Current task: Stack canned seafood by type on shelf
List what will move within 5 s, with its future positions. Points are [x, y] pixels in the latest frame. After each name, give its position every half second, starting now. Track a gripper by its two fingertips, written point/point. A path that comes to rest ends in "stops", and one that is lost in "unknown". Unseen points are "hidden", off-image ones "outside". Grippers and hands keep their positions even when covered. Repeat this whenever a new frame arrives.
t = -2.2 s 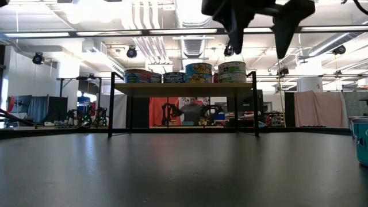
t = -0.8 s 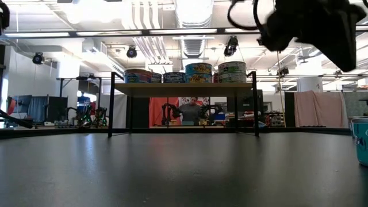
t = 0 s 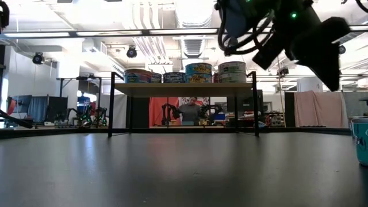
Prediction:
blue and pink salmon can: [367, 128] [367, 128] [367, 128] [352, 129] [313, 129] [306, 129] [210, 132] [179, 132] [166, 133] [154, 133] [154, 133]
left gripper: outside outside outside outside outside [29, 25]/[36, 17] [31, 52]/[38, 34] [36, 65]/[55, 56] [41, 73]/[77, 78] [46, 82]/[99, 101] [67, 124]/[109, 131]
right gripper: [333, 91]/[337, 89] [340, 88]/[344, 86] [367, 94]/[367, 90] outside [295, 79]/[298, 76] [332, 108]/[336, 106] [290, 94]/[293, 92] [267, 105]/[271, 101] [252, 123]/[256, 117] [237, 141]/[241, 133] [201, 128]/[195, 117]

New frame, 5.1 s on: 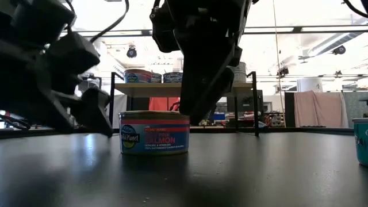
blue and pink salmon can: [154, 133] [154, 133] [166, 131] [163, 120] [145, 91] [127, 62] [109, 34] [131, 44] [139, 59] [139, 63] [140, 62]
left gripper: [71, 133]/[111, 137] [119, 153]/[132, 140] [159, 141]/[152, 136] [171, 130]/[155, 129] [151, 99]/[135, 101] [131, 68]/[115, 72] [111, 37]/[95, 44] [133, 45]/[117, 56] [139, 60]/[123, 66] [140, 64]/[122, 69] [140, 63]/[122, 70]
right gripper: [193, 125]/[185, 114] [193, 144]/[190, 137] [190, 145]/[197, 140] [197, 140]/[194, 133] [175, 99]/[188, 101] [152, 57]/[182, 69] [130, 16]/[177, 36] [135, 9]/[177, 26] [142, 29]/[179, 37] [143, 44]/[178, 49] [140, 49]/[175, 54]

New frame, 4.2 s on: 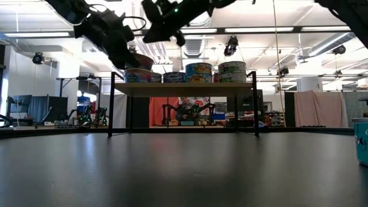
left gripper: [139, 64]/[122, 69] [140, 64]/[122, 70] [140, 63]/[122, 70] [140, 59]/[122, 68] [138, 52]/[125, 62] [131, 44]/[122, 53] [108, 30]/[92, 32] [82, 22]/[62, 20] [53, 24]/[33, 20] [25, 25]/[5, 20] [9, 84]/[21, 87]
right gripper: [144, 41]/[181, 45] [141, 46]/[177, 51] [139, 51]/[173, 56] [137, 54]/[171, 60] [139, 56]/[173, 60] [140, 52]/[174, 56] [139, 32]/[175, 36] [139, 20]/[175, 25] outside outside outside

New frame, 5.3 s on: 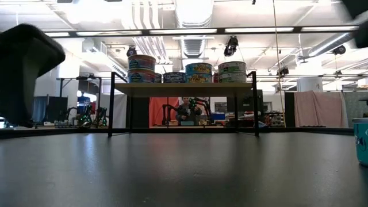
teal skipjack tuna can: [367, 143] [345, 144] [209, 143] [141, 139] [133, 139] [132, 139] [132, 138] [130, 138] stops
left gripper: [0, 120]/[30, 127] [48, 61]/[96, 109] [140, 103]/[142, 108] [129, 118]/[147, 118] [108, 128]/[131, 124] [93, 140]/[112, 129] [82, 149]/[102, 131] [79, 152]/[102, 131] [77, 152]/[103, 130] [88, 143]/[107, 127] [103, 145]/[115, 131]
right gripper: outside outside [259, 113]/[255, 108] [282, 122]/[276, 116] [241, 113]/[252, 114] [183, 99]/[214, 110] [145, 100]/[188, 112] [136, 123]/[179, 122] [129, 144]/[173, 133] [132, 152]/[183, 143] [148, 146]/[190, 135]

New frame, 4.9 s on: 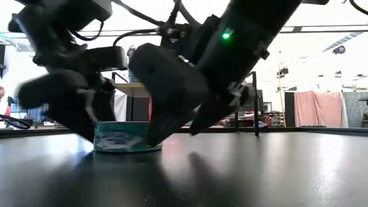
teal skipjack tuna can: [128, 137] [132, 136] [137, 136] [142, 136] [137, 135] [132, 135] [127, 134] [122, 135] [120, 135] [127, 118] [136, 61]
left gripper: [102, 145]/[114, 131] [108, 147]/[122, 133] [114, 150]/[130, 136] [121, 152]/[138, 138] [117, 149]/[134, 137] [113, 146]/[130, 135] [109, 143]/[127, 134] [111, 140]/[127, 131] [109, 124]/[124, 118] [94, 63]/[107, 63] [98, 25]/[113, 15]
right gripper: [151, 145]/[192, 134] [140, 148]/[184, 137] [129, 150]/[176, 139] [118, 152]/[167, 142] [115, 151]/[162, 141] [112, 150]/[156, 139] [109, 148]/[151, 138] [99, 152]/[147, 141] [92, 153]/[146, 143] [104, 134]/[151, 127] [118, 71]/[161, 70]

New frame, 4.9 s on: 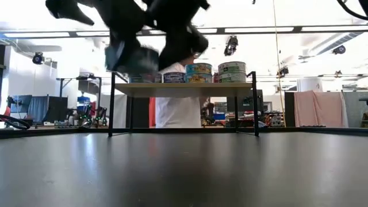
teal skipjack tuna can: [132, 60] [151, 63] [167, 67] [171, 72] [168, 75] stops
left gripper: [93, 24]/[109, 14] [117, 26]/[128, 17] [142, 36]/[145, 27] [162, 66]/[156, 64] [166, 68]/[158, 69] [171, 70]/[158, 71] [174, 71]/[159, 72] [176, 70]/[160, 71] [176, 69]/[160, 71] [176, 69]/[160, 70] [175, 46]/[163, 47]
right gripper: [113, 70]/[158, 70] [137, 72]/[171, 70] [157, 75]/[182, 72] [159, 79]/[185, 78] [157, 82]/[183, 81] stops

